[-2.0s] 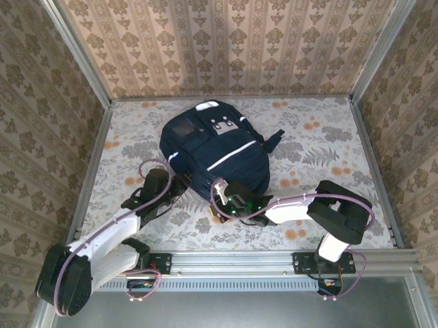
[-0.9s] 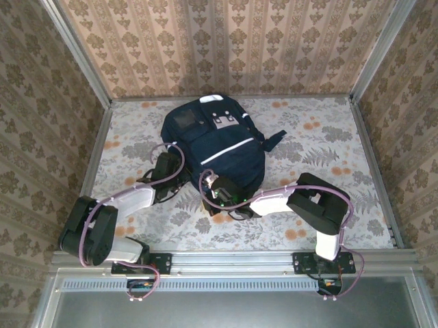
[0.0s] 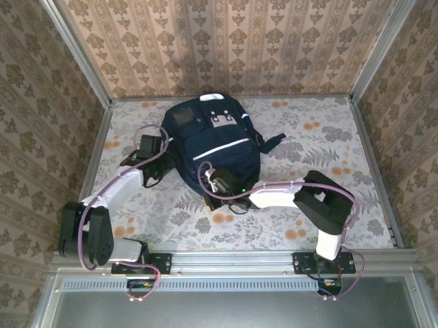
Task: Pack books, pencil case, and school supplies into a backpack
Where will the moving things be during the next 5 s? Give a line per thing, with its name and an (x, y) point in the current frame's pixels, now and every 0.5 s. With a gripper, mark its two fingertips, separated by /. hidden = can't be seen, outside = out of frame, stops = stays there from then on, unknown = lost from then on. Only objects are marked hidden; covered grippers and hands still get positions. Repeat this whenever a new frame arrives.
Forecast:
navy blue backpack: (212, 143) (211, 140) (210, 138) (209, 138) (207, 139) (205, 141) (200, 134) (195, 125) (193, 124) (190, 127) (188, 128)
left gripper: (179, 160)/(177, 164) (187, 168)/(185, 172) (196, 175)/(194, 180) (190, 171)/(188, 175) (180, 163)/(178, 167) (170, 155)/(168, 159) (163, 146)/(162, 150) (158, 137)/(156, 141) (157, 134)/(156, 137) (188, 152)/(177, 164) (183, 164)/(171, 178)
right gripper: (204, 197)/(206, 195) (202, 195)/(204, 192) (200, 193)/(203, 190) (209, 188)/(212, 185) (220, 183)/(223, 180) (232, 178)/(234, 175) (234, 162)/(236, 159) (235, 144)/(236, 140) (234, 141)/(235, 137) (220, 154)/(221, 150) (215, 159)/(216, 155)

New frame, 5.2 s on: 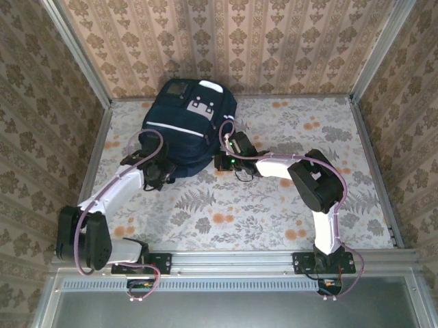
navy blue backpack: (188, 128) (189, 128) (189, 128) (190, 130) (200, 136) (216, 147) (221, 152) stops
left gripper: (176, 167)/(165, 182) (171, 175)/(166, 182) (167, 175)/(165, 178) (174, 176)/(171, 179) (203, 182)/(200, 185) (231, 191)/(227, 196) (247, 188)/(244, 195) (202, 169)/(182, 177) (157, 164)/(122, 168) (158, 159)/(126, 162) (159, 154)/(127, 157)
right gripper: (214, 159)/(216, 156) (213, 160)/(214, 156) (216, 159)/(217, 156) (226, 157)/(228, 152) (247, 151)/(250, 145) (276, 145)/(279, 139) (280, 144)/(283, 137) (285, 148)/(307, 145) (295, 153)/(332, 155) (297, 157)/(332, 159) (292, 152)/(327, 153)

